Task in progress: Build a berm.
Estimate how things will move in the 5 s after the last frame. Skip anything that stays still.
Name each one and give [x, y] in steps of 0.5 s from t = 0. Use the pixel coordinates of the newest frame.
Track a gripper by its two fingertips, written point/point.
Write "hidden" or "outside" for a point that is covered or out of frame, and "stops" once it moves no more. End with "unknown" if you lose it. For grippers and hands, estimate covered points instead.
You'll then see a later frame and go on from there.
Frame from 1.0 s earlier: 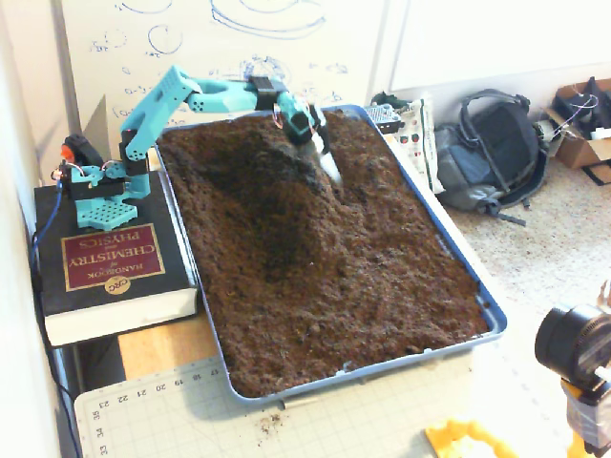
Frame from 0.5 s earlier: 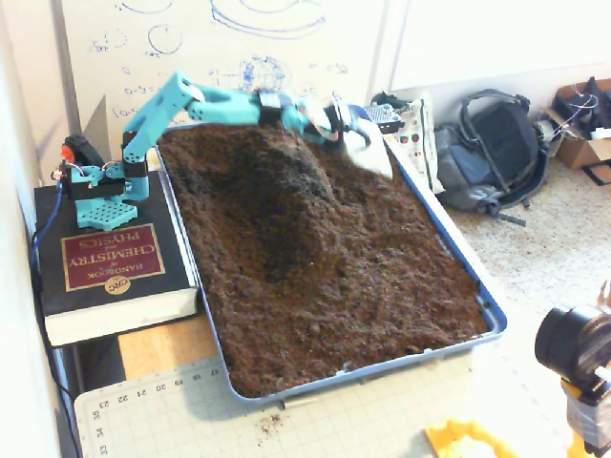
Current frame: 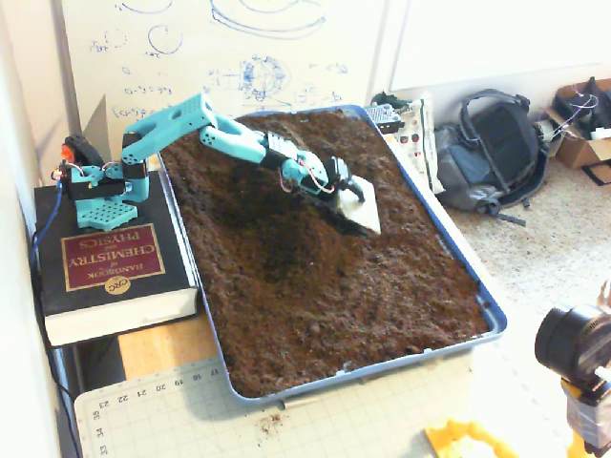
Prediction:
white scoop blade: [358, 204] [348, 215] [333, 216] [326, 210] [351, 179] [366, 199] [372, 231] [361, 248] [353, 253] [345, 250] [332, 245]
robot gripper: [363, 199]/[356, 203] [352, 210]/[346, 213] [339, 213]/[332, 214] [332, 207]/[326, 208] [356, 175]/[349, 177] [372, 197]/[365, 199] [379, 230]/[372, 233] [369, 247]/[362, 249] [362, 252]/[355, 254] [353, 249]/[346, 250] [339, 244]/[332, 245]

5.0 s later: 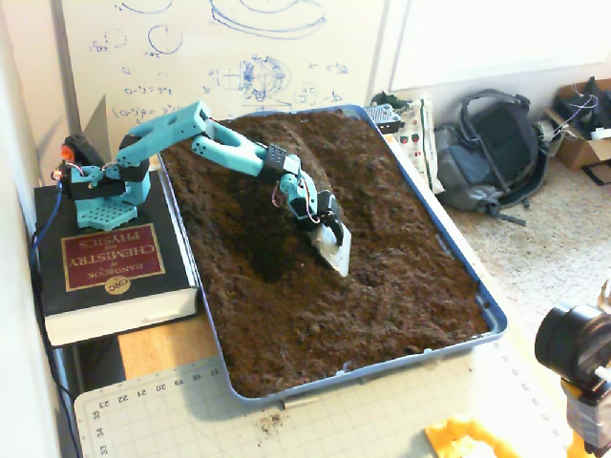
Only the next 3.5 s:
white scoop blade: [332, 245] [325, 242] [344, 180] [280, 154] [232, 158] [205, 172] [186, 185] [192, 189]
robot gripper: [339, 244]/[332, 245] [331, 241]/[325, 241] [350, 176]/[343, 179] [287, 149]/[279, 151] [240, 154]/[233, 155] [213, 167]/[205, 168] [193, 180]/[186, 181] [196, 183]/[190, 185]

